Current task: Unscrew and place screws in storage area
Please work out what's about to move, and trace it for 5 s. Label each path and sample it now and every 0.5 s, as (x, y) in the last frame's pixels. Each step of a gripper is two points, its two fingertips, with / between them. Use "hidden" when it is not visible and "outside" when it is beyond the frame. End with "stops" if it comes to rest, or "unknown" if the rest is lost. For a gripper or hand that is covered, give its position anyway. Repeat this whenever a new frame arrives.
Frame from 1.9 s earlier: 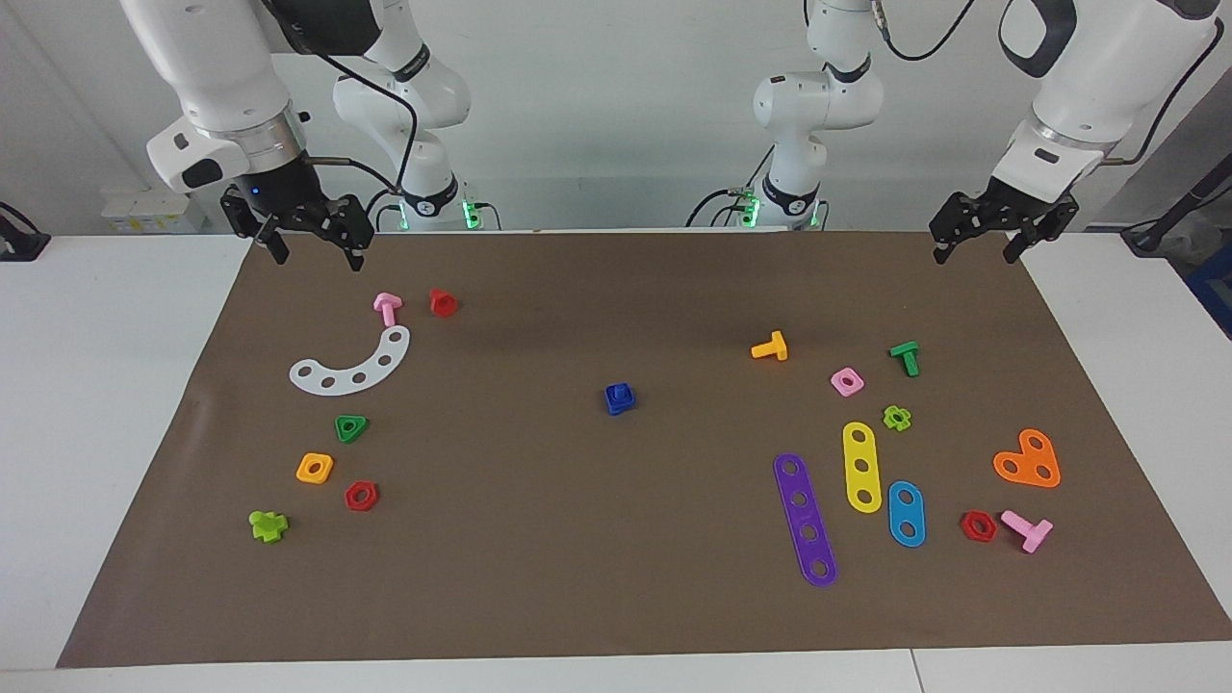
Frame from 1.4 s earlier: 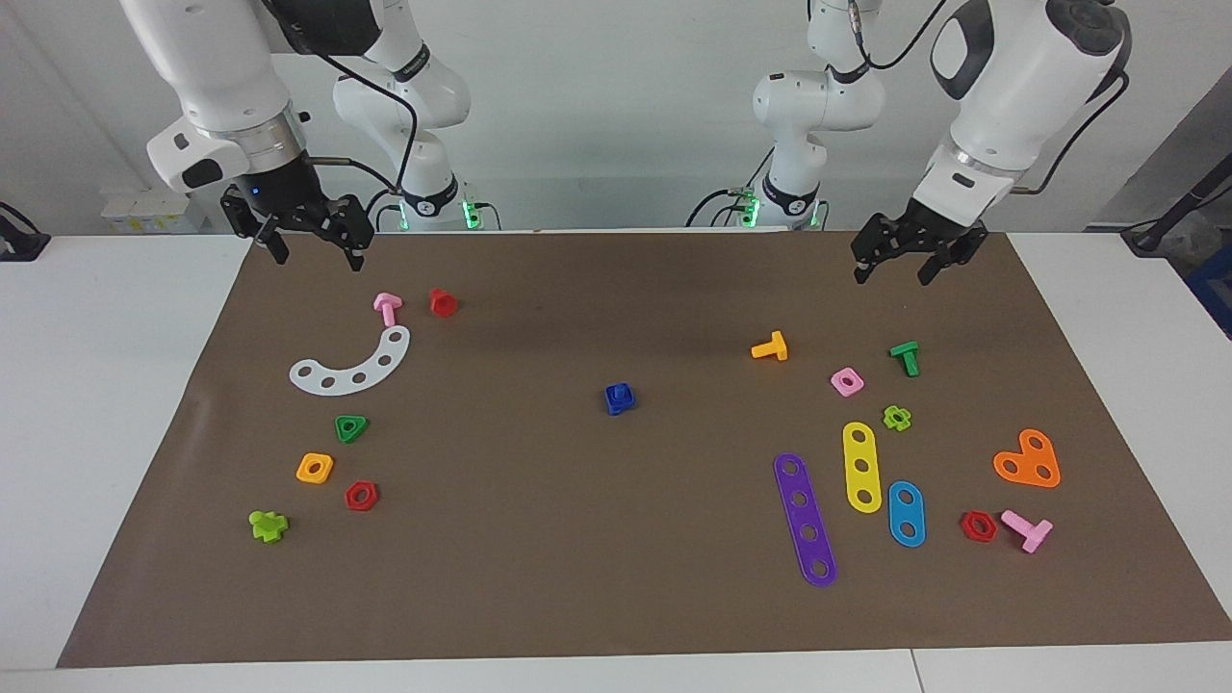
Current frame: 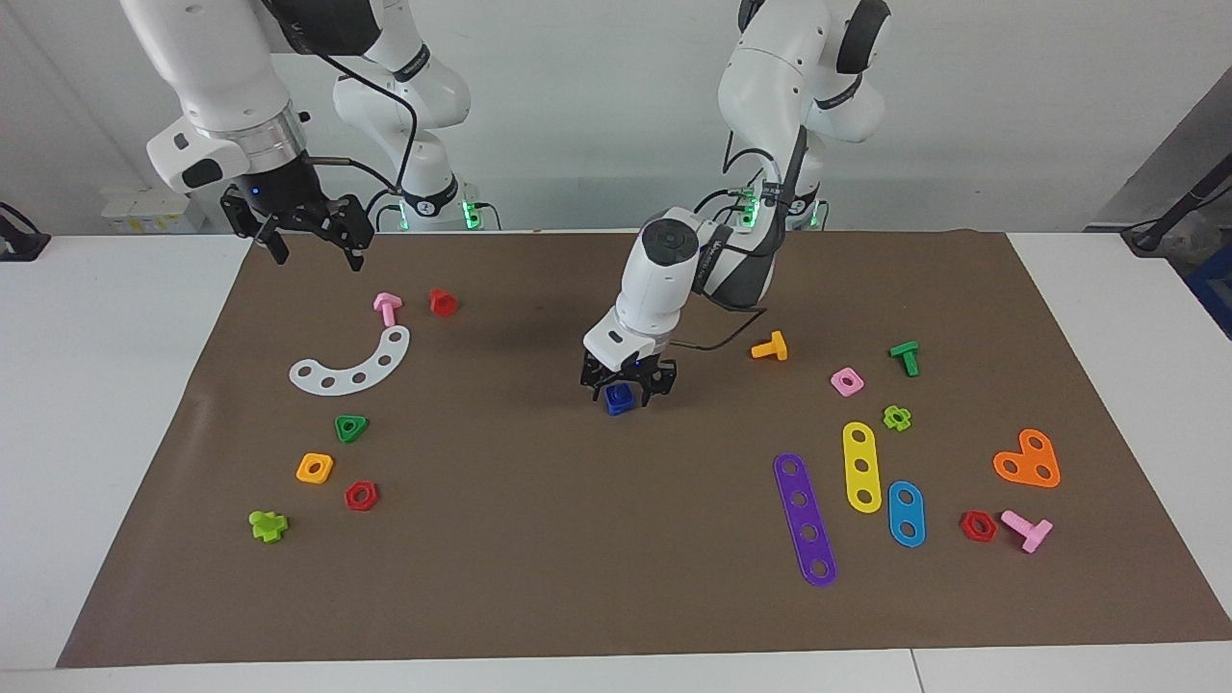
blue square nut: (618, 397) (618, 397) (622, 396) (654, 397) (745, 412) (792, 414) stops
robot's left gripper: (596, 397)/(641, 401) (601, 393)/(637, 398) (607, 396)/(632, 399) (633, 393)/(659, 394) (747, 421)/(774, 423) (782, 406)/(807, 408) (807, 402)/(858, 405) (911, 368)/(966, 372) (950, 318)/(1012, 322) (980, 282)/(1048, 282) (980, 292)/(1047, 287)
robot's right gripper: (285, 258)/(355, 265) (285, 258)/(355, 265) (285, 258)/(355, 265) (285, 258)/(355, 265) (285, 258)/(355, 265) (292, 263)/(362, 269) (392, 310)/(457, 313) (512, 362)/(571, 364) (569, 386)/(622, 388) (601, 408)/(647, 409) (610, 406)/(647, 407)

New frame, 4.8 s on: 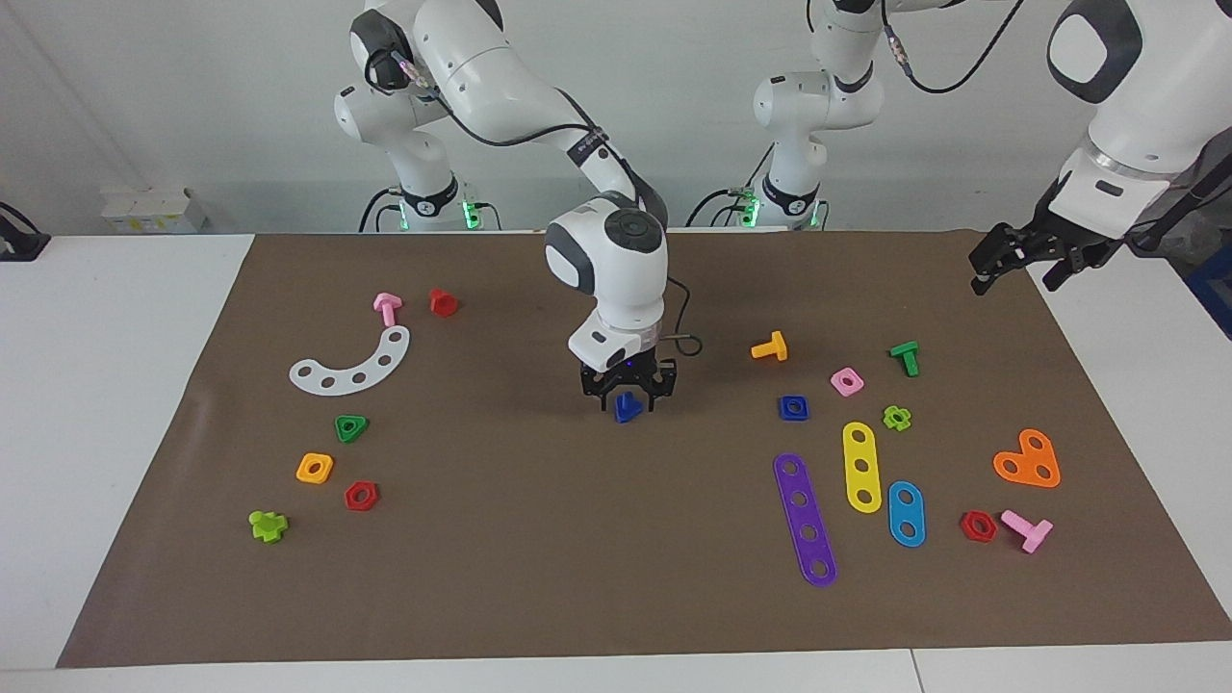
blue triangular-head screw: (628, 408) (628, 408) (628, 408) (604, 412) (527, 413) (459, 412) (437, 416) (425, 418) stops
robot's right gripper: (605, 407)/(648, 408) (610, 405)/(644, 406) (612, 405)/(641, 406) (619, 406)/(629, 407) (507, 415)/(518, 415) (440, 408)/(451, 408) (415, 415)/(426, 416) (392, 409)/(436, 412) (346, 380)/(405, 387) (307, 324)/(373, 335) (287, 265)/(355, 278)

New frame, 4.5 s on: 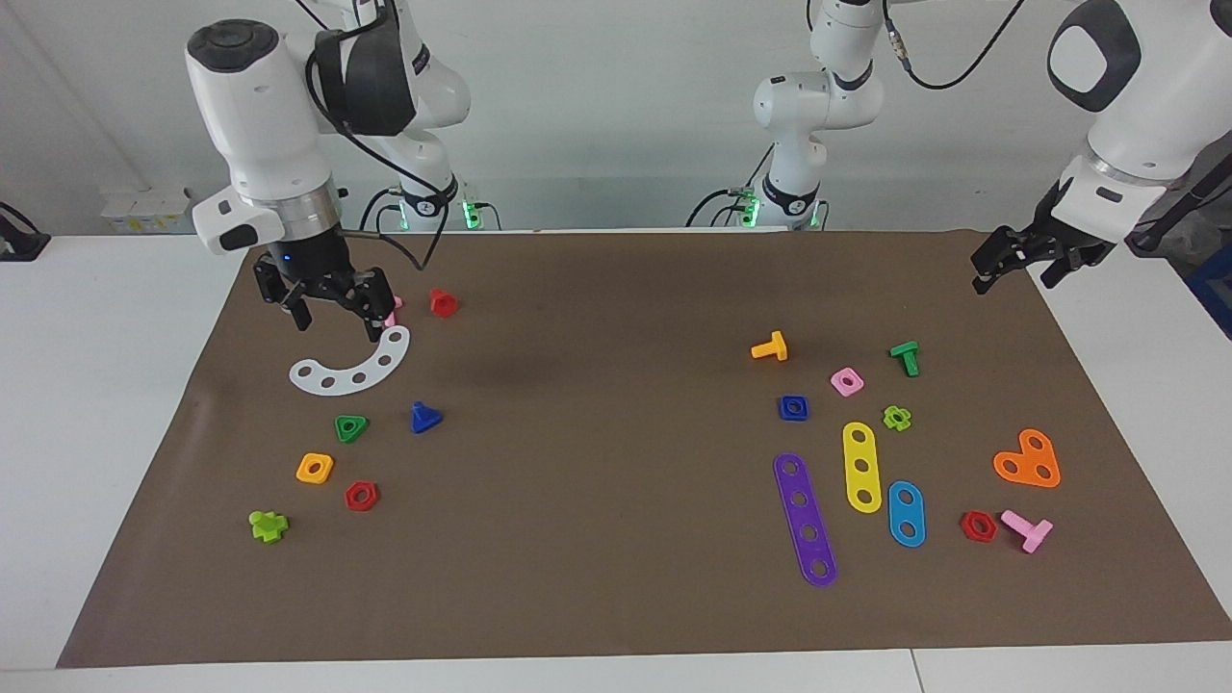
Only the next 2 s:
robot's right gripper: (307, 325)/(373, 335) (287, 265)/(355, 278) (292, 254)/(360, 266) stops

